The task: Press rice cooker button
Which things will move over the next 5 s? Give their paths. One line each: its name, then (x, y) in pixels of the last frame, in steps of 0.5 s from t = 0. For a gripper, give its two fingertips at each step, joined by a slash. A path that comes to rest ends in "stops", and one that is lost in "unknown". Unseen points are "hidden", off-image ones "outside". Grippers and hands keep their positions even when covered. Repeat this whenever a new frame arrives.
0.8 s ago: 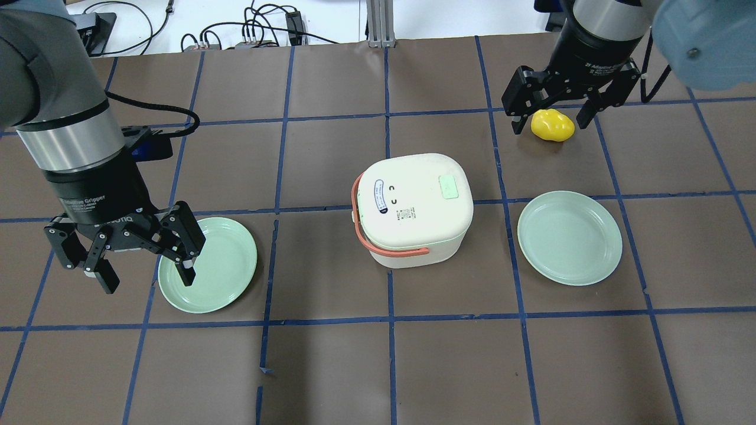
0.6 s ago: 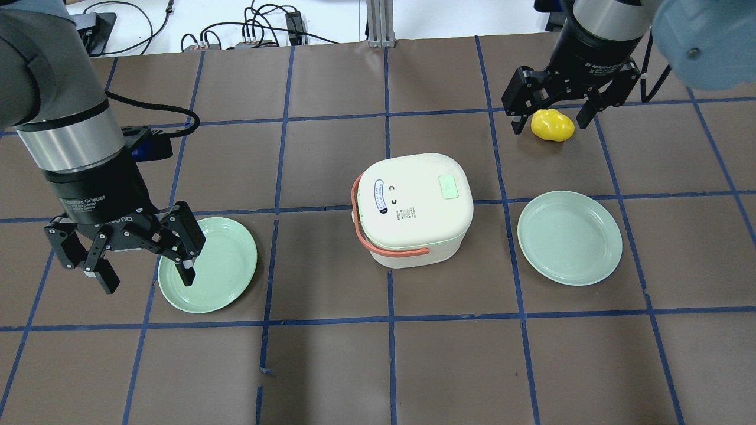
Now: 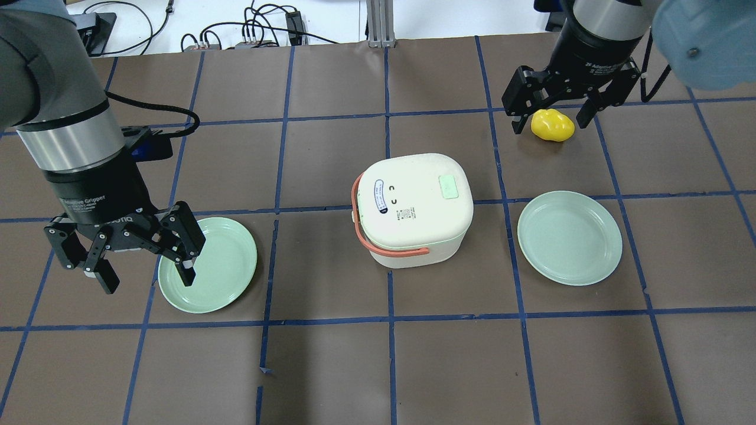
robot's right gripper: (518, 129)/(578, 124) (527, 133)/(558, 130) (504, 144)/(504, 144) (470, 160)/(470, 160) (460, 168)/(460, 168) (452, 175)/(452, 175) (449, 180)/(449, 180) (448, 186)/(448, 186) stops

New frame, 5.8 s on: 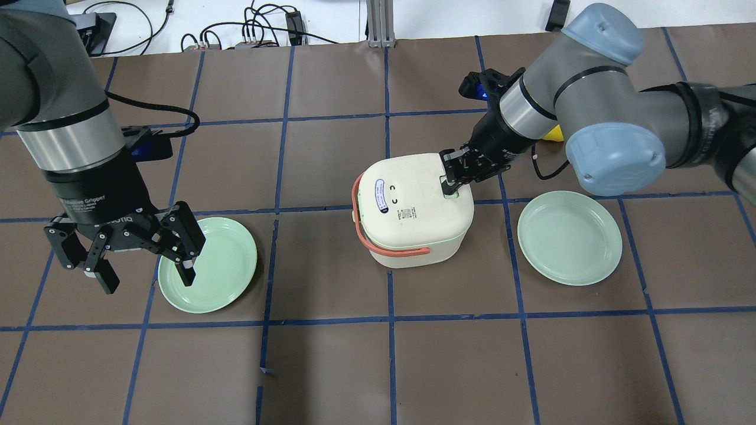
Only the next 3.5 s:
white rice cooker lid: (415, 198) (407, 190) (400, 181) (371, 176) (365, 177) stops
robot's right gripper: (447, 189)/(447, 189) (445, 178)/(455, 178) (466, 156)/(513, 154) (500, 120)/(554, 119) (515, 91)/(574, 93) (501, 95)/(561, 97) (512, 107)/(573, 104) (523, 112)/(585, 107)

